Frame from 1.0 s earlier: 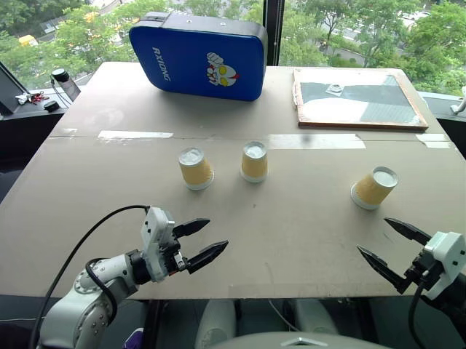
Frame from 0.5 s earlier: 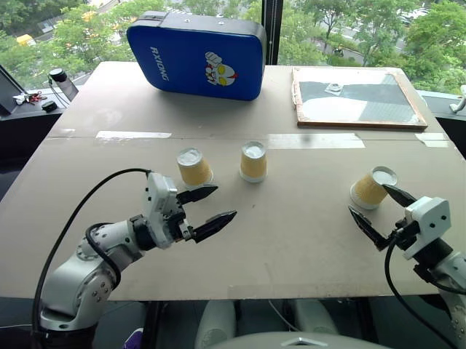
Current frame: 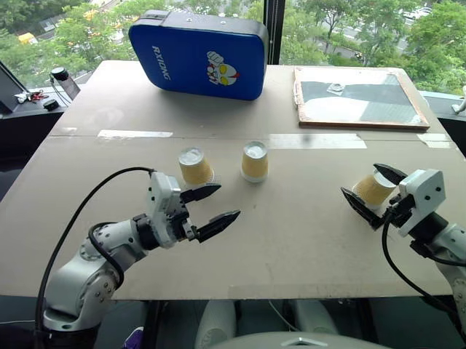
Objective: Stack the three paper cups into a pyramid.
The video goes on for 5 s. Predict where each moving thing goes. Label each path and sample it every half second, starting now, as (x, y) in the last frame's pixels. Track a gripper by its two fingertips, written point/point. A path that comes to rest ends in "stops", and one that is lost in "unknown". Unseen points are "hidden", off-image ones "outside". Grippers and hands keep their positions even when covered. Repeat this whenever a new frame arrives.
yellow paper cup: (374, 188) (374, 188) (363, 184) (304, 179) (297, 177) (293, 185) stops
yellow paper cup: (254, 162) (254, 162) (254, 162) (254, 162) (254, 162) (254, 162) (254, 162) (257, 162) (259, 161) (259, 167) (259, 182)
left gripper: (221, 185)/(241, 211) (223, 193)/(240, 222) (217, 199)/(234, 229) (205, 205)/(224, 233) (203, 206)/(224, 232) (203, 185)/(227, 208) (204, 156)/(229, 174) (226, 152)/(247, 167) (248, 147)/(265, 159) (249, 150)/(266, 165) (250, 164)/(266, 180)
right gripper: (373, 164)/(341, 188) (400, 168)/(366, 180) (383, 167)/(356, 177) (317, 160)/(296, 177) (308, 159)/(289, 177) (304, 160)/(282, 185) (320, 164)/(303, 203) (335, 173)/(313, 211) (349, 181)/(324, 220) (355, 184)/(329, 223) (360, 197)/(334, 236)

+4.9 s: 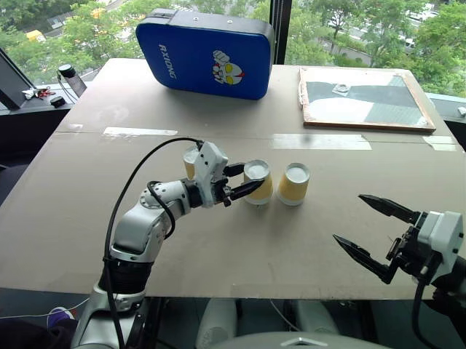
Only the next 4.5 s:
yellow paper cup: (196, 169) (196, 169) (196, 169) (196, 169) (199, 168) (238, 135) (285, 147) (291, 157) stops
left gripper: (249, 164)/(265, 180) (252, 164)/(270, 180) (247, 165)/(265, 188) (195, 167)/(220, 182) (190, 152)/(211, 161) (229, 109)/(248, 123) (287, 119)/(300, 139) (294, 130)/(306, 151) (286, 125)/(300, 150) (215, 163)/(234, 182)
right gripper: (358, 196)/(333, 235) (366, 202)/(339, 241) (368, 200)/(343, 239) (360, 194)/(339, 235) (357, 197)/(337, 237) (364, 195)/(342, 234) (390, 186)/(364, 225) (400, 183)/(374, 221) (400, 178)/(374, 217) (390, 189)/(365, 222)

